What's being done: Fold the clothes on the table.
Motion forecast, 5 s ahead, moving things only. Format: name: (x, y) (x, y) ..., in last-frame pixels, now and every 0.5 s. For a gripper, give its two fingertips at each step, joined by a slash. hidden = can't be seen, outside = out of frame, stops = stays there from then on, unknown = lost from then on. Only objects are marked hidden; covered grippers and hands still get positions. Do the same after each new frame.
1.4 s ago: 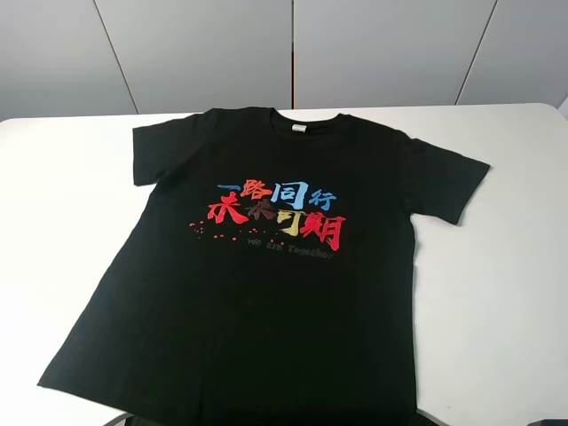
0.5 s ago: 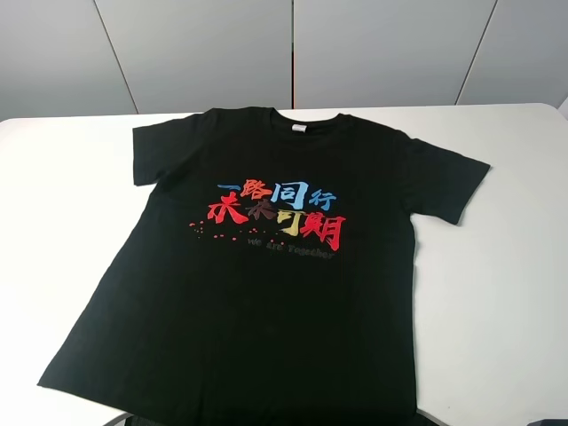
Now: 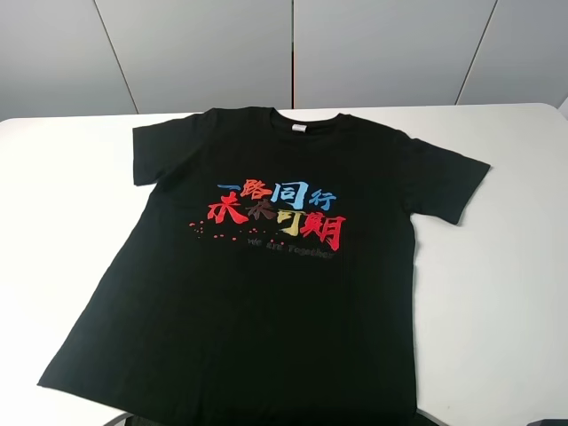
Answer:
left gripper: outside outside (110, 176)/(103, 158) (127, 208)/(129, 191) (141, 223)/(148, 200) (155, 225)/(164, 200) (158, 228)/(169, 200) (160, 227)/(169, 203) (160, 214)/(164, 205) (160, 210)/(163, 205) (161, 209)/(164, 204)
right gripper: outside outside (458, 178)/(456, 163) (437, 203)/(429, 189) (417, 215)/(410, 199) (401, 220)/(396, 203) (388, 216)/(382, 201) (385, 215)/(380, 201) (383, 221)/(378, 205) (376, 251)/(373, 229) (376, 254)/(374, 237)

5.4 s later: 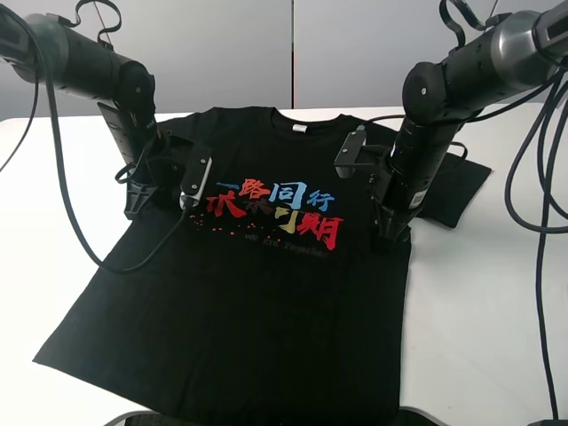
black printed T-shirt: (260, 258) (261, 257) (264, 252) (287, 223) (303, 138) (310, 69) (306, 92) (308, 121) (302, 155) (306, 188) (307, 172)
left gripper: (162, 208)/(165, 203) (163, 205)/(166, 201) (165, 198)/(169, 193) (160, 153)/(164, 149) (163, 58)/(167, 55) (171, 5)/(175, 2) (158, 41)/(162, 37) (145, 73)/(149, 70) (125, 117)/(130, 114) (123, 177)/(129, 174) (144, 146)/(148, 142)
right gripper: (378, 253)/(375, 241) (382, 249)/(379, 243) (384, 246)/(381, 241) (420, 180)/(416, 175) (444, 74)/(440, 69) (464, 17)/(461, 13) (451, 51)/(447, 46) (452, 98)/(448, 94) (443, 148)/(438, 145) (442, 202)/(437, 198) (441, 150)/(437, 145)

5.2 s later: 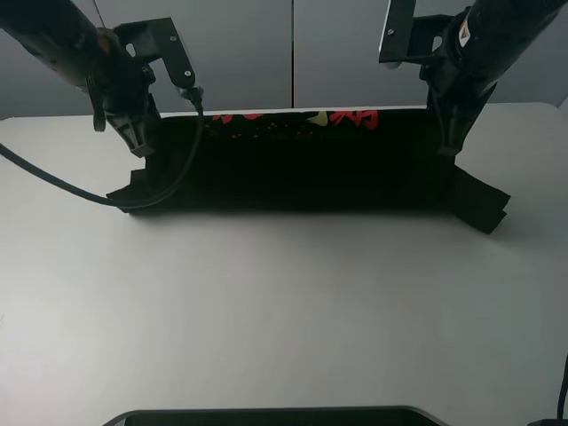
black printed T-shirt: (307, 165) (300, 175) (294, 185) (293, 186) (293, 186) (293, 186) (293, 186) (291, 185) (294, 183) (320, 174) (346, 165)
left gripper: (153, 133)/(156, 129) (162, 147)/(166, 143) (172, 161)/(176, 157) (163, 168)/(166, 153) (138, 157)/(91, 145) (136, 158)/(86, 145) (137, 158)/(88, 144) stops
right gripper: (441, 129)/(438, 124) (420, 140)/(417, 136) (399, 152)/(396, 147) (389, 163)/(407, 161) (390, 157)/(448, 155) (376, 175)/(431, 177) (379, 192)/(425, 191) (388, 190)/(414, 189) (398, 181)/(404, 181) (406, 144)/(412, 145) (414, 106)/(419, 108)

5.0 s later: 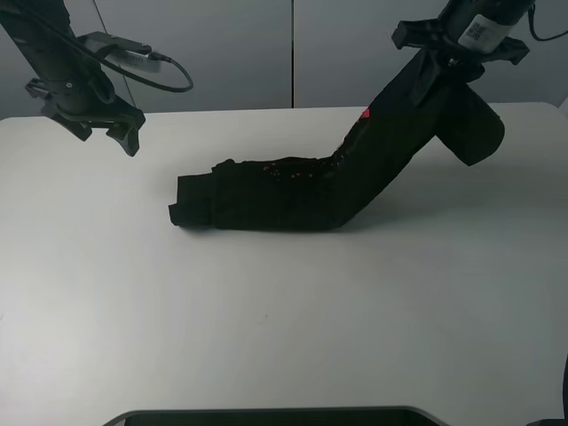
black printed T-shirt: (348, 164) (298, 165) (263, 182) (250, 188) (238, 193) (234, 193) (230, 193) (222, 193) stops
left gripper: (133, 157)/(84, 141) (133, 157)/(84, 141) (133, 157)/(84, 141) (135, 156)/(86, 140) (136, 155)/(88, 139) (139, 156)/(92, 141) (138, 156)/(90, 142) (128, 125)/(76, 113) (86, 85)/(21, 72) outside outside
right gripper: (414, 103)/(420, 105) (324, 101)/(329, 104) (250, 135)/(257, 139) (215, 148)/(245, 155) (186, 160)/(237, 168) (240, 149)/(293, 144) (326, 127)/(381, 102) (363, 144)/(425, 115) (428, 116)/(509, 80) (556, 144)/(566, 133) outside

